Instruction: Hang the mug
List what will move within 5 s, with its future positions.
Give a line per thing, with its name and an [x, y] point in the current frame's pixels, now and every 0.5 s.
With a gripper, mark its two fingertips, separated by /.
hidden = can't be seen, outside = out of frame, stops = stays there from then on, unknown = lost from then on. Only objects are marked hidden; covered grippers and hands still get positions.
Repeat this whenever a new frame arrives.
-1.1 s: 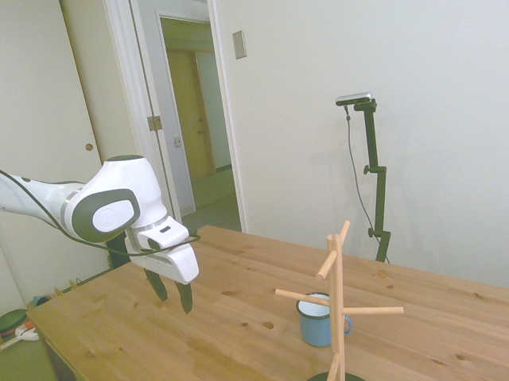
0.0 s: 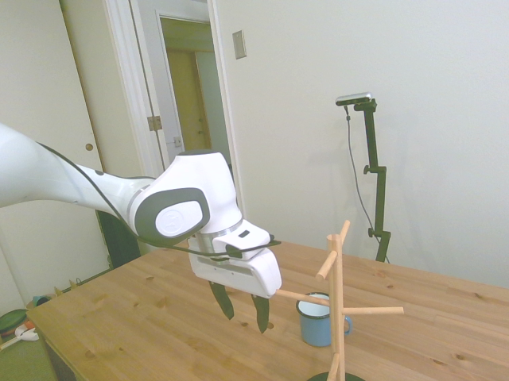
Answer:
blue enamel mug: [320, 320] [320, 320] [320, 320] [320, 320] [320, 320] [320, 320] [324, 323] [325, 327] [326, 325] [326, 306] [318, 304]
gripper: [260, 326]/[231, 315] [290, 309]/[258, 300] [319, 298]/[285, 291] [321, 297]/[288, 292] [317, 303]/[285, 297] [315, 312]/[288, 306] [311, 315]/[295, 311] [304, 313]/[302, 313] [308, 302]/[308, 302] [306, 286]/[305, 286] [295, 289]/[295, 289]

